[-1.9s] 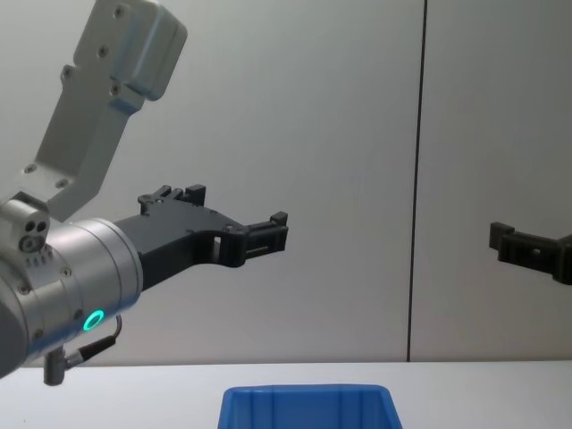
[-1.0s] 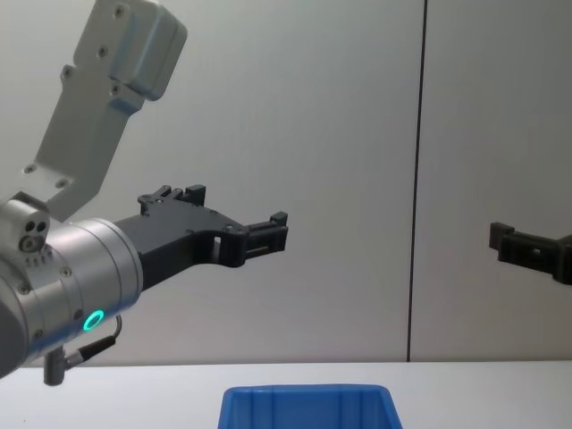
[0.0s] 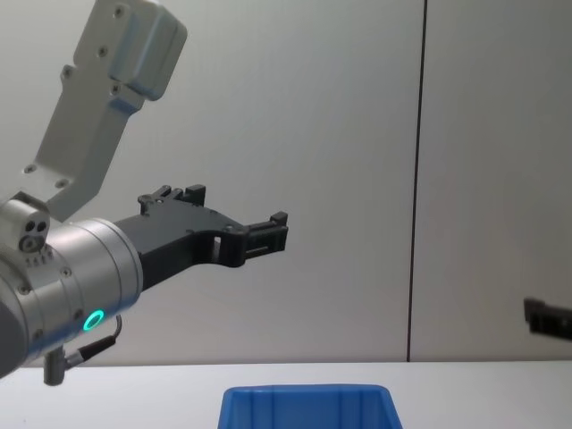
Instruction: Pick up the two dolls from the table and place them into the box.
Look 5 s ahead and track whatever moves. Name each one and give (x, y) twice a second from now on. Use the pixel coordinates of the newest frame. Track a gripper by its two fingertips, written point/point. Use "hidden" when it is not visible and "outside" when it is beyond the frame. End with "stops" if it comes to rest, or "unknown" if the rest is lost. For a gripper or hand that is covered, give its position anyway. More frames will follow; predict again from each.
robot's right gripper: (535, 313)/outside (558, 409)/outside outside outside outside outside (472, 381)/(486, 374) (363, 350)/(372, 344) (270, 371)/(304, 346) (288, 377)/(350, 338) (369, 391)/(436, 356)

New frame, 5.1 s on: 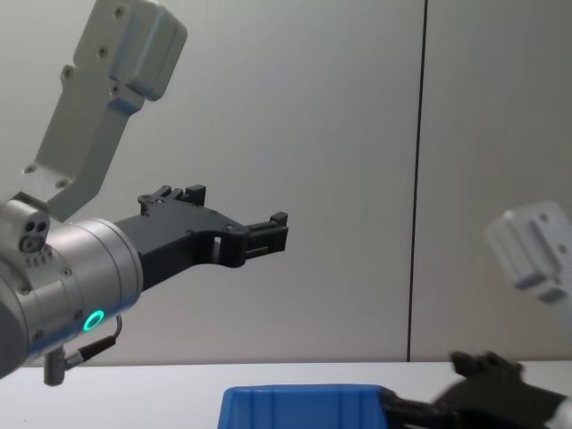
brown toy lion: hidden hidden hidden hidden hidden hidden hidden (421, 374) (334, 413) hidden hidden
robot's right gripper: (385, 399)/(453, 364) outside/(516, 414) outside outside outside outside outside (423, 409)/(451, 390) (330, 352)/(366, 328) (305, 370)/(368, 330) (366, 366)/(434, 331)

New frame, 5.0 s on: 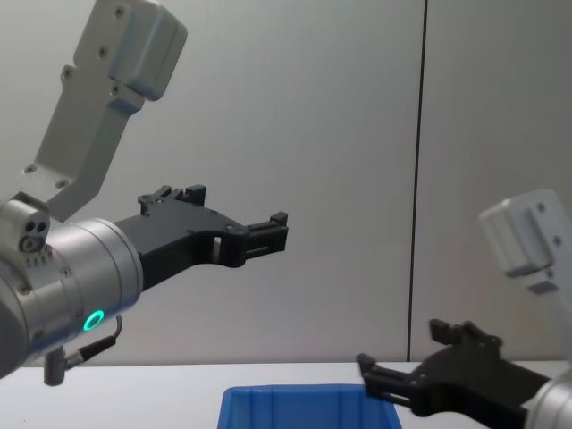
robot's left gripper: (197, 192)/(273, 220) (196, 195)/(272, 222) (174, 218)/(250, 240) (151, 266)/(227, 281) (124, 321)/(201, 329) (104, 379)/(182, 387) (95, 427)/outside outside outside outside outside
robot's right gripper: (366, 366)/(434, 331) (415, 365)/(487, 334) (429, 364)/(503, 335) (433, 364)/(507, 335) stops

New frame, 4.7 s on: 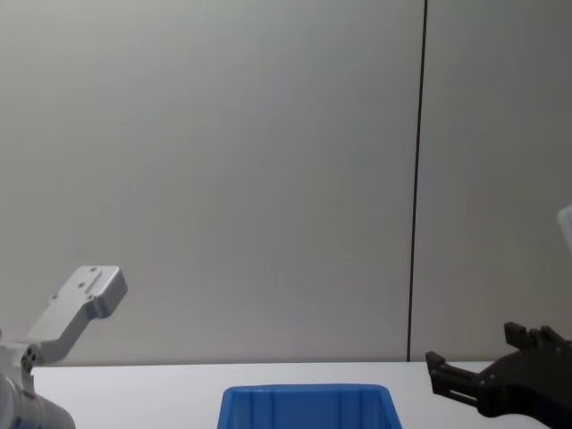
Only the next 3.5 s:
pink toy pig: hidden hidden (130, 415) (173, 337) (231, 269) (309, 367) (347, 427) (343, 427)
robot's left gripper: outside outside (119, 412)/(146, 415) (166, 319)/(190, 322) (227, 257)/(249, 259) (290, 226)/(321, 225) (312, 213)/(366, 209) (281, 197)/(340, 209)

